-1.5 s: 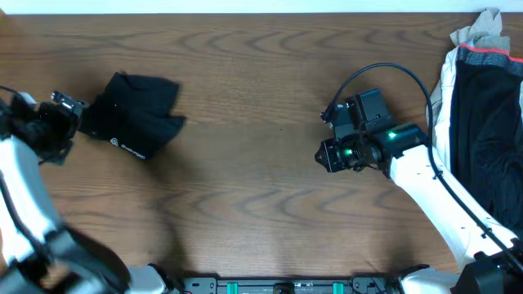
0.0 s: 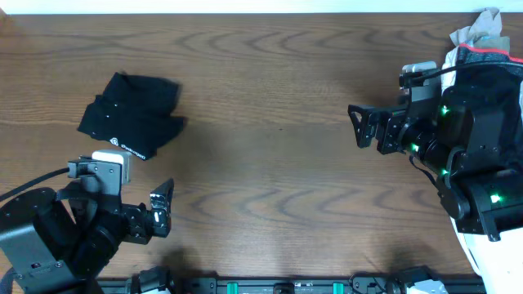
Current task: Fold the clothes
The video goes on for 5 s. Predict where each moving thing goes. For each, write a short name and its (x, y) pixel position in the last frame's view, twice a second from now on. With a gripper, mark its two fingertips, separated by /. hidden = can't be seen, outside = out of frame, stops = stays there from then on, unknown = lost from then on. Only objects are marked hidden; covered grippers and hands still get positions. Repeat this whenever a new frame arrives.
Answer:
robot's left gripper: (117, 171)/(171, 179) (117, 171)/(171, 179) (116, 171)/(170, 179) (116, 171)/(170, 179) (116, 171)/(170, 179) (116, 171)/(170, 179) (116, 171)/(170, 179) (137, 145)/(188, 164) (160, 174)/(203, 188) (165, 176)/(206, 188) (167, 173)/(207, 183)
robot's right gripper: (350, 107)/(395, 99) (350, 108)/(395, 100) (371, 121)/(421, 115) (364, 179)/(407, 172) (361, 186)/(402, 180) stops

